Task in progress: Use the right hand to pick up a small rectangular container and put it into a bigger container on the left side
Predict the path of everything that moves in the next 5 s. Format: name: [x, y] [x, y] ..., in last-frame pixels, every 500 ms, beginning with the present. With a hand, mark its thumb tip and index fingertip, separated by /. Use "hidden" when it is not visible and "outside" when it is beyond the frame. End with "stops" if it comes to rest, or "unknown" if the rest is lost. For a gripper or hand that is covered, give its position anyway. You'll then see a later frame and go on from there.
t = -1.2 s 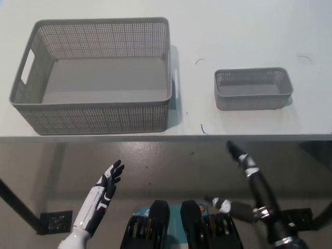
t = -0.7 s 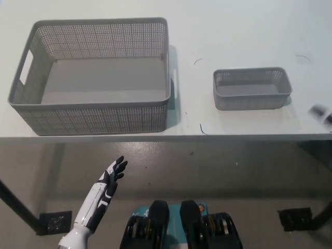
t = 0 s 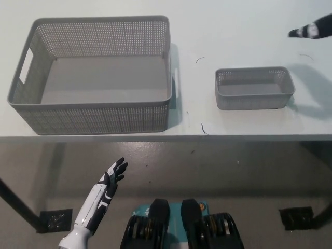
small gray rectangular basket: [254, 88] [254, 88] [254, 88] [254, 88] [256, 92] [256, 90] [249, 57] [242, 24] hidden [43, 29] [87, 86]
right hand: [289, 34]/[311, 0] [268, 55]/[256, 9] [253, 70]/[233, 32] [248, 91]/[230, 56] [255, 109]/[240, 74] [255, 109]/[245, 78] [244, 74]/[243, 40] [233, 40]/[240, 3] outside [25, 31]/[33, 0] [67, 36]/[59, 0]

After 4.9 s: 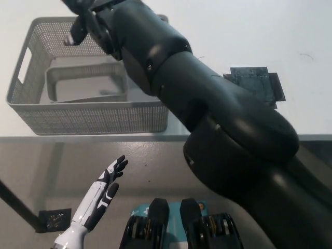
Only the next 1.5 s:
small gray rectangular basket: [86, 85] [92, 92] stops
left hand: [117, 184]/[124, 156] [118, 184]/[125, 156] [117, 186]/[124, 159] [118, 189]/[124, 164]
right hand: [65, 43]/[54, 0] [71, 10]/[75, 0] outside [169, 101]/[171, 61]

